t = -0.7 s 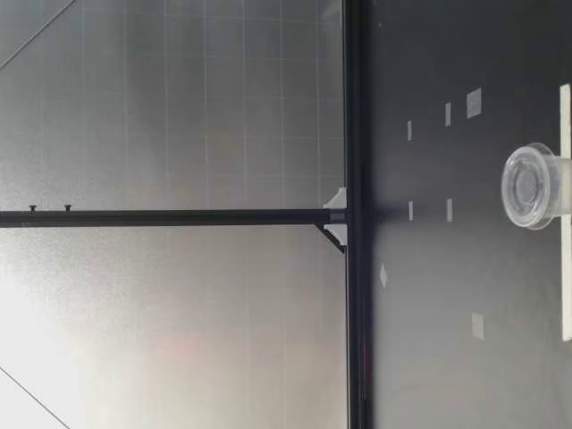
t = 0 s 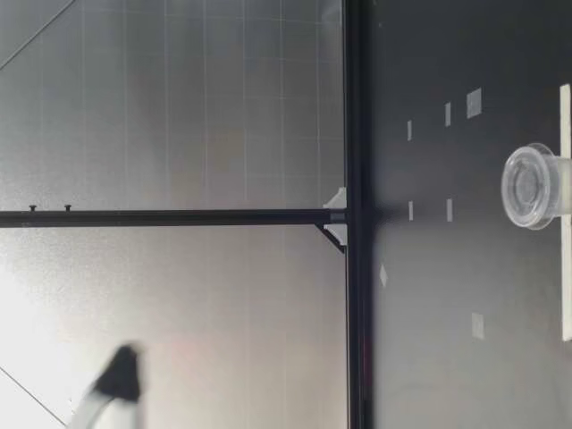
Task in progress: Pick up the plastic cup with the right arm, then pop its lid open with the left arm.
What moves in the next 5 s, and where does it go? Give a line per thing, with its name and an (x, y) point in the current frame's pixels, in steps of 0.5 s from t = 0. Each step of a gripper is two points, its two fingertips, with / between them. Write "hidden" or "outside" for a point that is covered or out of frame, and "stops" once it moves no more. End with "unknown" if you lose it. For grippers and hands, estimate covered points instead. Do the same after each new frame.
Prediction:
translucent plastic cup: (542, 186) (542, 186) (542, 186) (542, 186) (544, 188) (546, 192) (527, 191) (419, 171) (311, 150) (228, 141) (249, 173)
clear plastic lid: (530, 186) (530, 186) (530, 186) (530, 187) (532, 191) (538, 201) (521, 204) (407, 180) (293, 157) (206, 145) (227, 179)
left gripper: (130, 345)/(125, 348) (308, 281)/(301, 281) (442, 234)/(434, 231) (492, 221)/(484, 219) (509, 221)/(500, 219) (522, 217)/(513, 215) (510, 217)/(507, 215) (396, 228)/(424, 224) (283, 240)/(342, 234) (190, 246)/(274, 238) (178, 228)/(265, 220)
right gripper: outside outside (506, 109)/(490, 112) (565, 140)/(541, 138) (570, 168)/(548, 159) (570, 178)/(550, 169) (550, 182)/(530, 174) (439, 169)/(425, 161) (329, 156)/(320, 147) (245, 152)/(240, 142) (266, 185)/(260, 174)

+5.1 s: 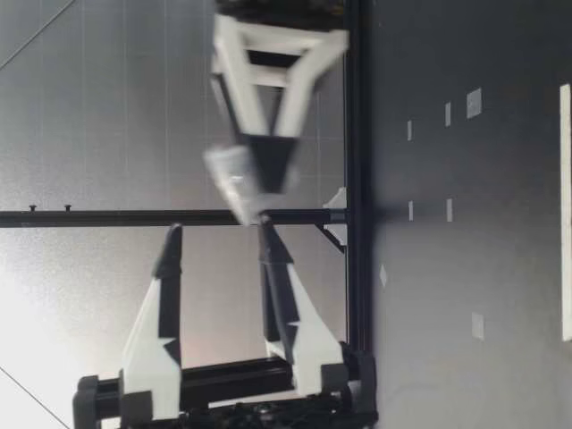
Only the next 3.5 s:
translucent plastic cup: (253, 180) (364, 143) (191, 101) (214, 104) (232, 107) (236, 108) (238, 110) (240, 112)
clear plastic lid: (231, 186) (413, 177) (486, 169) stops
left gripper: (176, 224)/(264, 216) (131, 243)/(216, 231) (164, 298)/(198, 288) (221, 281)/(233, 275) (267, 267)/(262, 265) stops
right gripper: (271, 192)/(265, 181) (394, 156)/(384, 146) (217, 123)/(230, 138) (242, 126)/(252, 140) (263, 129)/(270, 142) (266, 129)/(273, 142) (269, 131)/(276, 144) (271, 133)/(278, 146)

